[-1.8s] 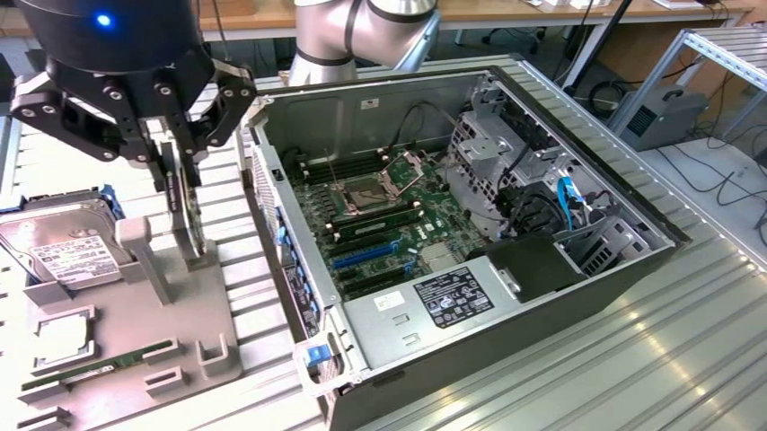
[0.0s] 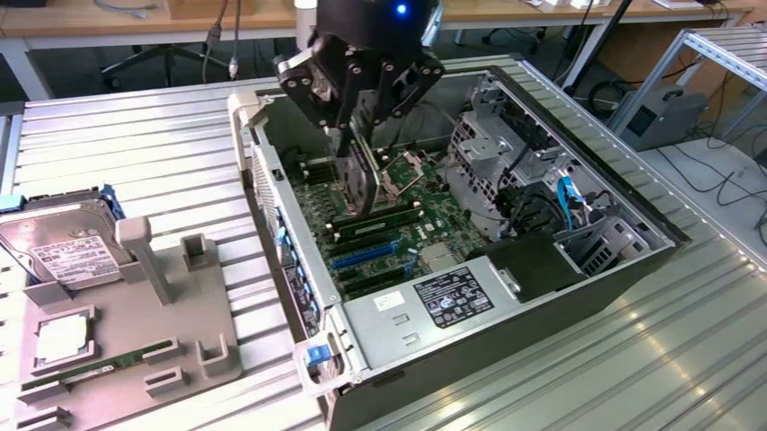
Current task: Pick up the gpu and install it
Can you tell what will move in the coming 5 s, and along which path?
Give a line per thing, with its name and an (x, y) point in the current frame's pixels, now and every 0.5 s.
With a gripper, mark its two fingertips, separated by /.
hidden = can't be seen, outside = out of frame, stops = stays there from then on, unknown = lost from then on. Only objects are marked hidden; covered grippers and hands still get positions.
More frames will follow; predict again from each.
graphics card: (360, 166) (393, 154) (426, 141) (459, 129) (492, 116) (502, 113) stops
gripper: (359, 146)/(342, 149) (396, 139)/(380, 142) (430, 132)/(414, 135) (470, 125)/(456, 127) (512, 117)/(499, 119) (523, 115)/(510, 117) stops

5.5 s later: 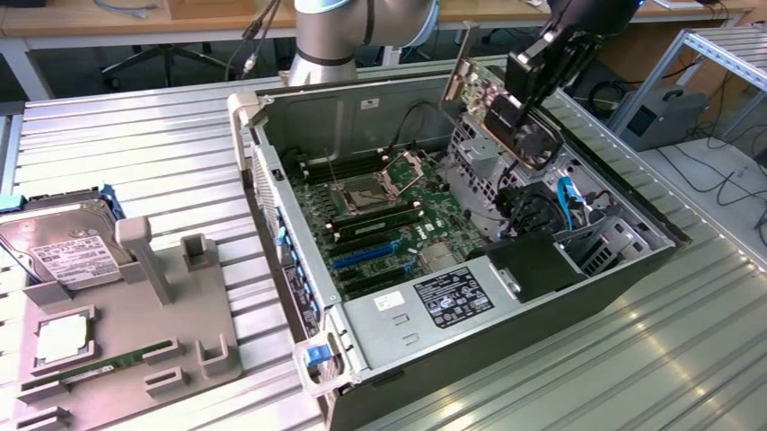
graphics card: (505, 113) (501, 114) (496, 115) (491, 117) (489, 119) (487, 121) (484, 124) (482, 126) (481, 129) (479, 132) (478, 135)
gripper: (524, 112)/(515, 117) (520, 111)/(512, 117) (516, 111)/(510, 118) (512, 112)/(508, 120) (508, 115)/(507, 123) (506, 117)/(507, 126) (505, 118)/(508, 127) (505, 119)/(509, 129) (508, 119)/(514, 130) (508, 120)/(516, 131) (502, 121)/(510, 131)

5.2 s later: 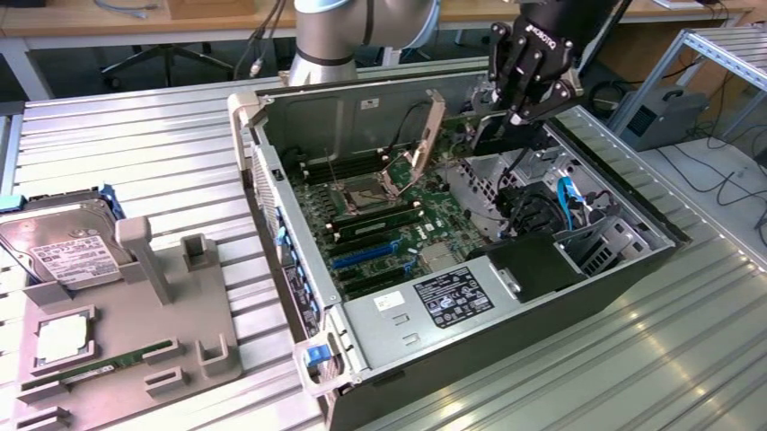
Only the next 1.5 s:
graphics card: (477, 136) (460, 141) (448, 146) (444, 153)
gripper: (497, 121)/(504, 131) (481, 122)/(489, 132) (467, 129)/(475, 139) (464, 136)/(472, 146)

